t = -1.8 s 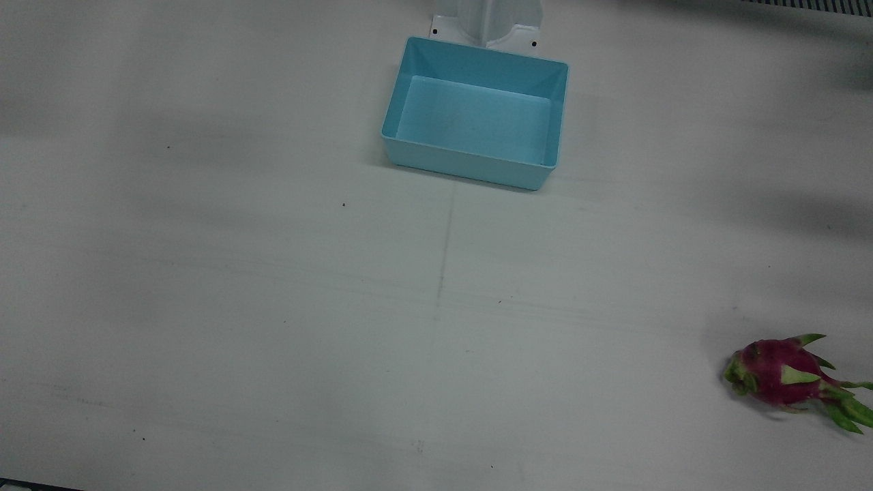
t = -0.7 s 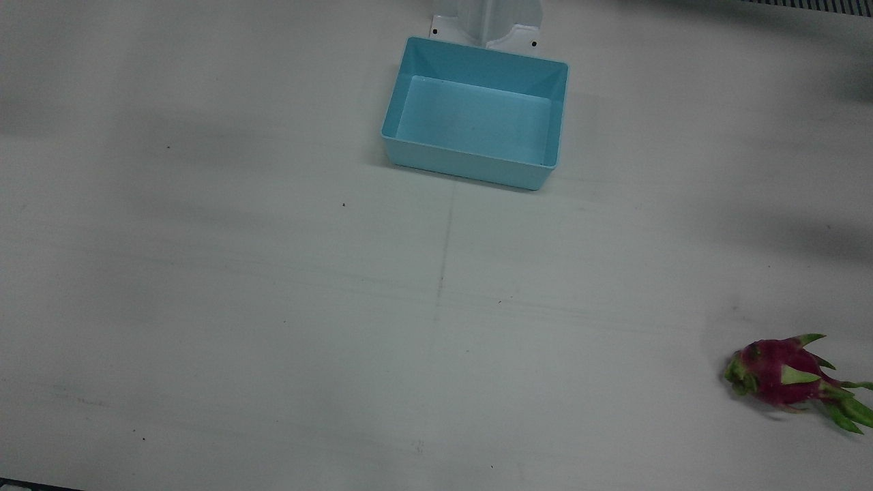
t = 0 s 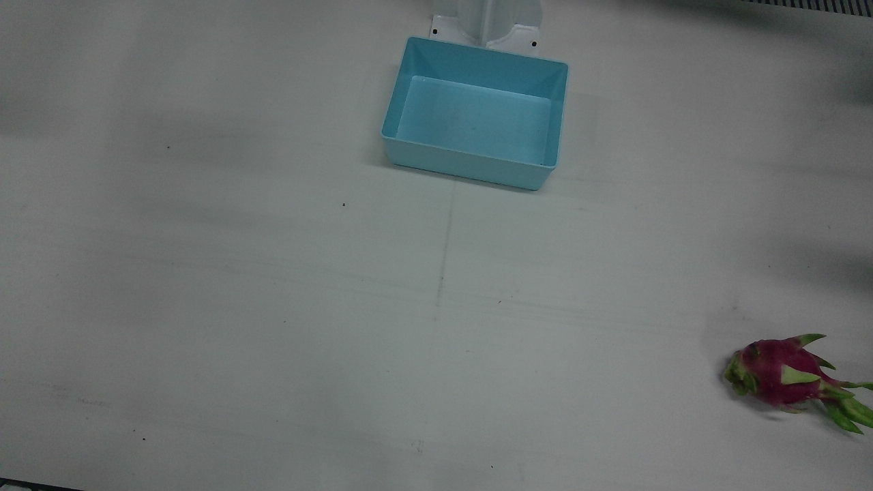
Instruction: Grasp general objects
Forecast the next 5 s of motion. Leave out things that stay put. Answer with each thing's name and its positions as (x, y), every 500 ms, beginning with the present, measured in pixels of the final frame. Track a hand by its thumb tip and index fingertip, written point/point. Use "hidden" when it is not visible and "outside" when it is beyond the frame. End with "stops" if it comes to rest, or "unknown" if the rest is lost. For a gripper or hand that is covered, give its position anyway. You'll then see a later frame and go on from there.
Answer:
white five-fingered robot hand: outside outside outside outside outside (762, 286)/(788, 464) (766, 289)/(793, 461) (771, 294)/(802, 457) (773, 298)/(806, 451) (756, 296)/(787, 442) (740, 293)/(769, 432)

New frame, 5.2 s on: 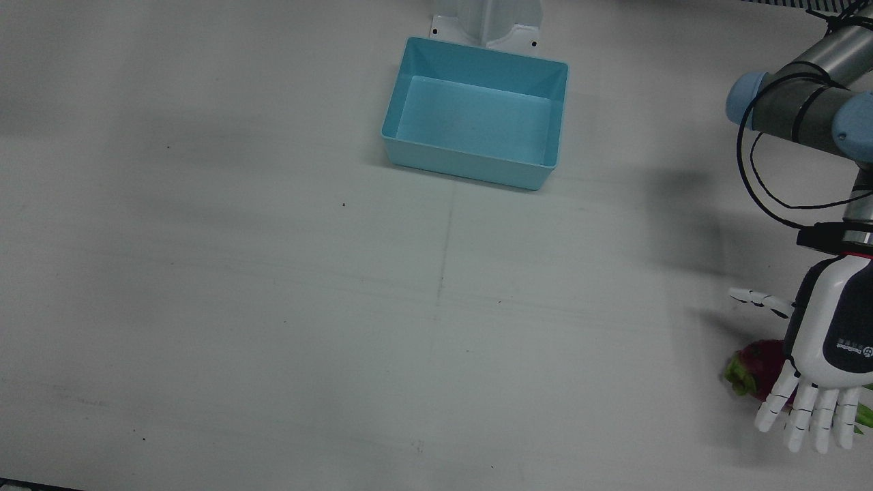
pink dragon fruit: (790, 376) (790, 376) (790, 376) (790, 376) (790, 376) (792, 374) (792, 371) (792, 368) (791, 364) (805, 345) (825, 320)
white five-fingered robot hand: (733, 292)/(761, 428) (731, 301)/(760, 436) (729, 310)/(758, 444) (730, 316)/(759, 450) (733, 319)/(764, 446) (737, 324)/(766, 435) (740, 327)/(770, 423) (743, 327)/(778, 411) (745, 326)/(785, 399) (761, 304)/(799, 382) (783, 272)/(816, 363)

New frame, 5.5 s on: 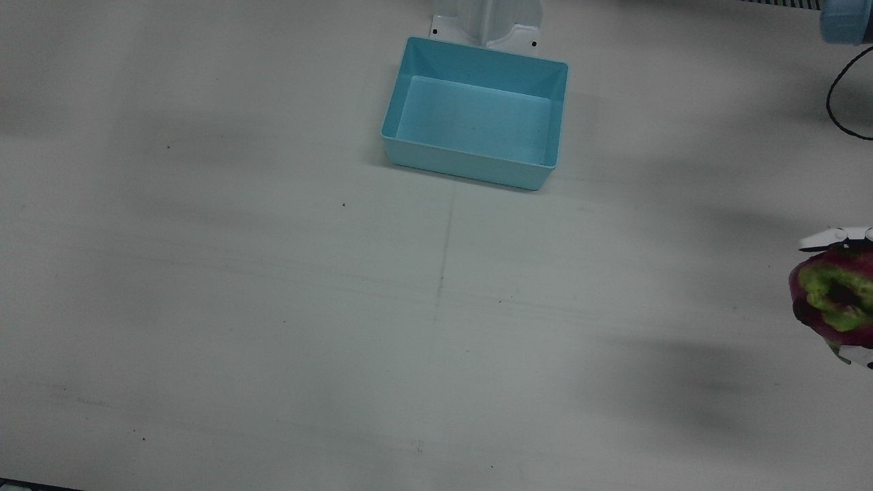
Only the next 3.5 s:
pink dragon fruit: (843, 297) (745, 227) (640, 153) (519, 75) (481, 48) (474, 51) (475, 60) hidden
white five-fingered robot hand: (802, 244)/(831, 345) (726, 162)/(713, 267) (639, 84)/(596, 186) (529, 14)/(480, 100) (502, 2)/(445, 74) (496, 0)/(438, 63) stops

